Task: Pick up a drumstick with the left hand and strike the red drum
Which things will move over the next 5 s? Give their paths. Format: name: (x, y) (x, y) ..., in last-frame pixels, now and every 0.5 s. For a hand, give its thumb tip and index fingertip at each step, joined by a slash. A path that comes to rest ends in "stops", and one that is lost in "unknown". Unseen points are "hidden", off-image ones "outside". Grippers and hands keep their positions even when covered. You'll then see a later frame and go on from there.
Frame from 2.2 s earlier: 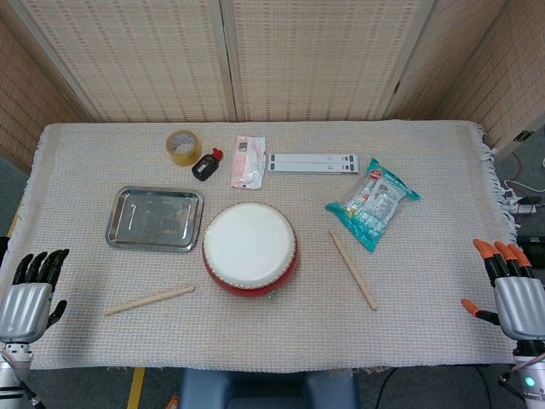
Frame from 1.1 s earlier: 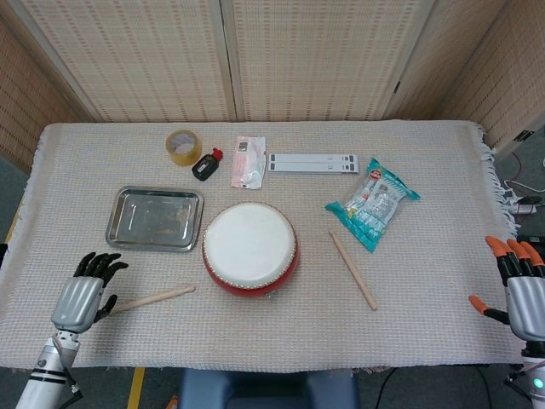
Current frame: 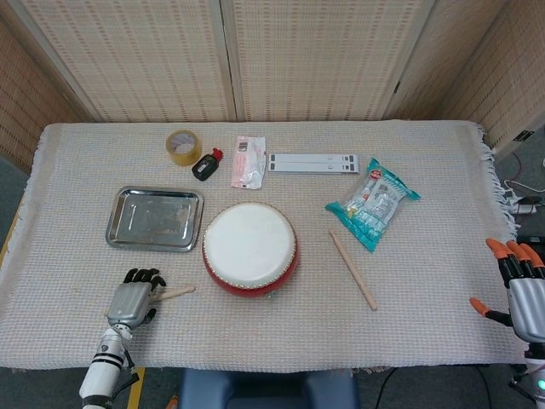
wooden drumstick: (150, 301) (151, 307) (151, 307) (152, 305) (152, 298) (141, 282) (132, 269) (129, 276) (121, 279) (130, 276) (139, 273)
left robot hand: (154, 310)/(164, 285) (158, 318)/(169, 298) (164, 311)/(175, 297) (168, 308)/(177, 300) (167, 304)/(175, 296) (156, 287)/(159, 277) (139, 273)/(143, 260) (134, 272)/(145, 257) (138, 269)/(148, 255) (153, 268)/(154, 253) (161, 266)/(155, 252)

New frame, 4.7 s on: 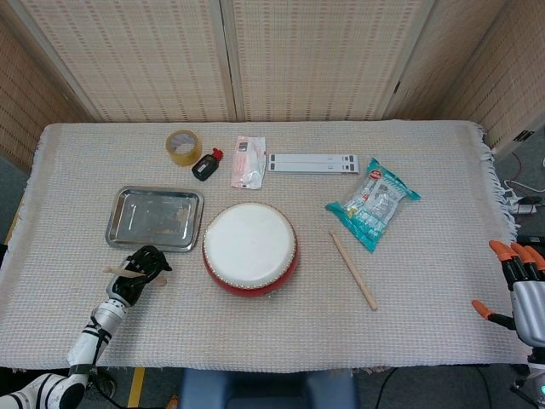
wooden drumstick: (135, 275) (141, 272) (143, 273) (157, 269) (156, 268) (148, 269) (151, 270) (154, 275) (164, 285) (162, 280) (149, 270)
left robot hand: (160, 268)/(155, 253) (162, 264)/(155, 251) (163, 266)/(158, 253) (171, 266)/(163, 254) (176, 269)/(163, 258) (176, 275)/(162, 264) (184, 284)/(167, 269) (190, 294)/(172, 278) (197, 305)/(179, 288) (190, 294)/(178, 289) (171, 277)/(162, 273)
right robot hand: (473, 302)/(490, 242) (473, 301)/(489, 241) (470, 300)/(486, 241) (472, 299)/(487, 241) (468, 297)/(480, 241) (466, 298)/(478, 243) stops

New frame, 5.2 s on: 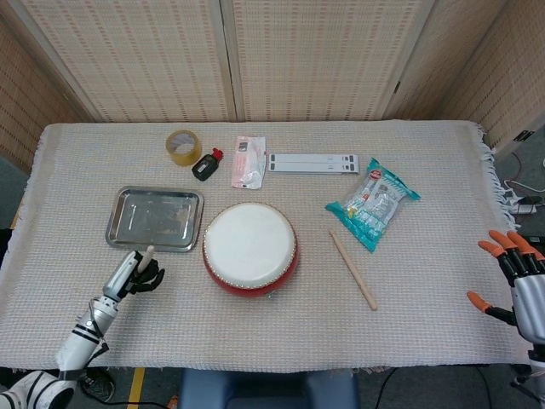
wooden drumstick: (143, 265) (158, 249) (192, 242) (194, 229) (200, 238) (202, 228) (204, 233) (205, 232) (204, 231) (189, 219) (165, 204)
left robot hand: (163, 270)/(154, 265) (164, 251)/(157, 244) (183, 242)/(179, 234) (181, 235)/(184, 223) (192, 242)/(191, 230) (187, 233)/(191, 221) (192, 237)/(192, 224) (192, 236)/(193, 224) (191, 235)/(192, 223) (176, 226)/(178, 213) (155, 213)/(155, 200)

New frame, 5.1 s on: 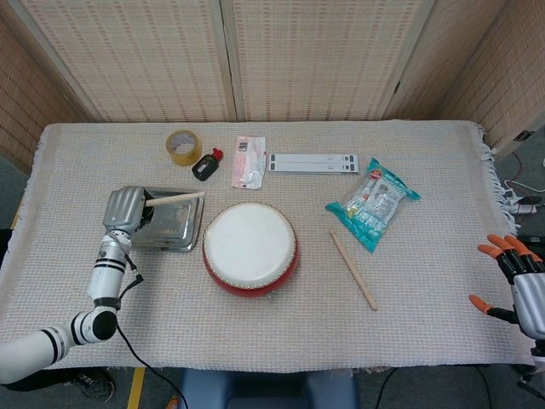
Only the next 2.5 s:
wooden drumstick: (160, 201) (163, 204) (171, 211) stops
left robot hand: (151, 210)/(151, 197) (150, 211)/(152, 199) (157, 218)/(160, 205) (158, 222)/(166, 195) (158, 225)/(170, 181) (146, 212)/(152, 166)

